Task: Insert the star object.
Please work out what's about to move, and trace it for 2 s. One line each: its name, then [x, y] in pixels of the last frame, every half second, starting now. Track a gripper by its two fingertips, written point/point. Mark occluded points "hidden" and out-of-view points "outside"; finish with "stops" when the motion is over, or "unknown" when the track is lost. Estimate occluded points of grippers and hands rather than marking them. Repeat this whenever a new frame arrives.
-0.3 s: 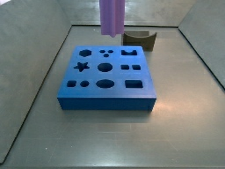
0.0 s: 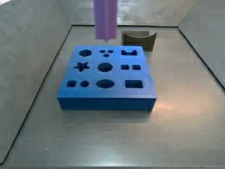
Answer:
purple star peg: [106, 19] [88, 25] [81, 31] [81, 38] [81, 41]
robot gripper: outside outside outside [72, 12]/[92, 16] [71, 17]/[91, 21]

